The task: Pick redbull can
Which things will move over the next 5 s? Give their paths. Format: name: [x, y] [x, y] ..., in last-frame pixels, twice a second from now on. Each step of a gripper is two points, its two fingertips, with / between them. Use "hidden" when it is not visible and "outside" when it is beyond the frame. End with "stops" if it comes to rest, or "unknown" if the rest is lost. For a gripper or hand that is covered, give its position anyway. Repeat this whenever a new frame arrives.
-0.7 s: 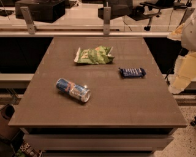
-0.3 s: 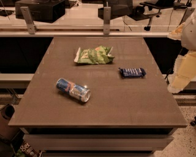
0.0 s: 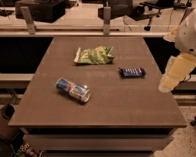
robot gripper: [163, 90]/[165, 38] [148, 89]/[157, 42] [132, 88]/[145, 44] [116, 86]/[131, 46] [104, 87]/[117, 49] [95, 88]/[109, 51] [88, 88]/[103, 52] [80, 89]/[96, 54] [70, 92]/[90, 57] [64, 94]/[86, 61] [60, 96]/[87, 64]

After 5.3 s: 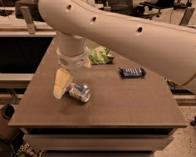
blue and silver Red Bull can: [73, 90] [73, 90] [73, 90] [73, 90] [74, 90] [74, 90] [73, 90] [74, 89] [81, 86] [91, 79] [100, 70]
robot gripper: [57, 97]/[89, 66] [53, 102]/[85, 70] [52, 105]/[83, 73] [57, 105]/[83, 75] [64, 100]/[81, 80] [68, 97]/[78, 83] [68, 97]/[77, 83] [69, 96]/[78, 83] [75, 93]/[83, 80] [85, 84]/[93, 72] [93, 76]/[101, 64]

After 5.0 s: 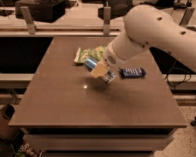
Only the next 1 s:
blue and silver Red Bull can: [100, 70] [105, 63] [111, 57]
robot gripper: [93, 76]/[101, 64] [99, 68]/[106, 58] [105, 61]/[111, 52]

